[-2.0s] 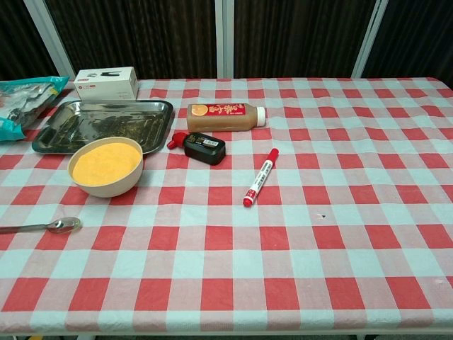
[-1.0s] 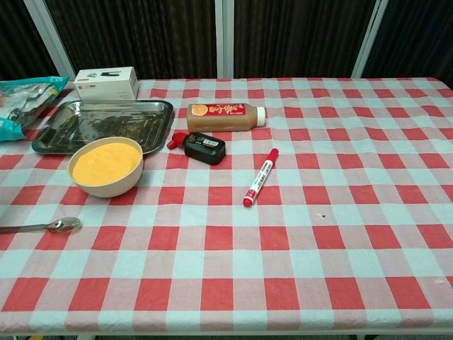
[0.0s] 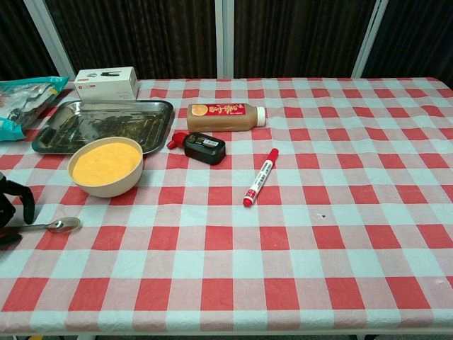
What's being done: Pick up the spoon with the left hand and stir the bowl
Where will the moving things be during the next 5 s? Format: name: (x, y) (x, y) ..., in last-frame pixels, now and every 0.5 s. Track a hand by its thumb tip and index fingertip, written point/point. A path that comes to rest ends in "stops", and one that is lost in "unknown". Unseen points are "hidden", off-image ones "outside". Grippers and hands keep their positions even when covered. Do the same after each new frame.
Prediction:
metal spoon: (38, 227) (38, 229) (20, 193) (67, 153) (91, 157) (91, 157) (91, 157) (92, 157) (92, 154) (87, 138) (85, 135)
left robot hand: (20, 237)/(29, 222) (22, 233)/(28, 224) (0, 195)/(4, 185) (50, 154)/(55, 145) (73, 157)/(89, 142) (80, 161)/(91, 146) (79, 161)/(84, 149) (79, 161)/(85, 151) (80, 155)/(85, 147) (75, 135)/(81, 127) (72, 129)/(80, 122)

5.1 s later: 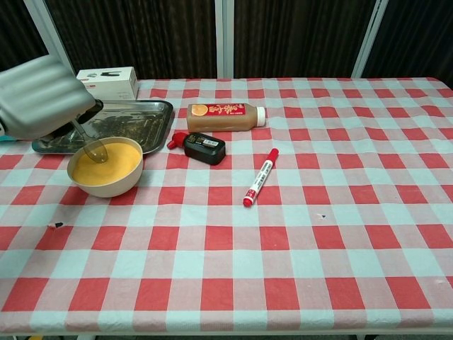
metal spoon: (84, 135) (83, 137) (88, 146) (81, 133) (83, 139) (86, 145) (84, 138) (84, 137) (76, 138) (89, 136) (92, 135)
left robot hand: (71, 127)/(80, 121) (73, 133)/(81, 127) (81, 145)/(89, 139) (69, 129)/(77, 122) (71, 131)/(80, 125) (78, 139)/(86, 133) (73, 134)/(81, 127) (71, 126)/(80, 120) (70, 127)/(79, 122) (82, 128)/(92, 122) (85, 129)/(95, 123)

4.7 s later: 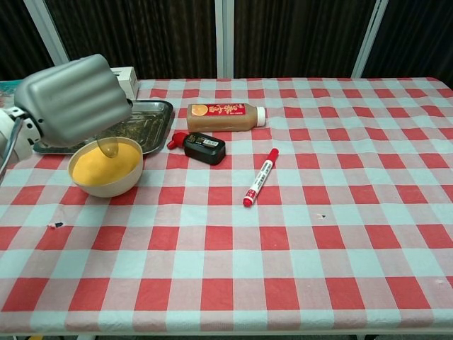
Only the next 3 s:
metal spoon: (99, 132) (88, 137) (101, 132) (100, 133) (89, 109) (76, 108) (92, 127)
left robot hand: (91, 126)/(101, 120) (81, 130)/(91, 125) (93, 123)/(102, 117) (92, 127)/(101, 121) (80, 106)/(88, 100) (79, 103)/(86, 94) (69, 98)/(80, 51)

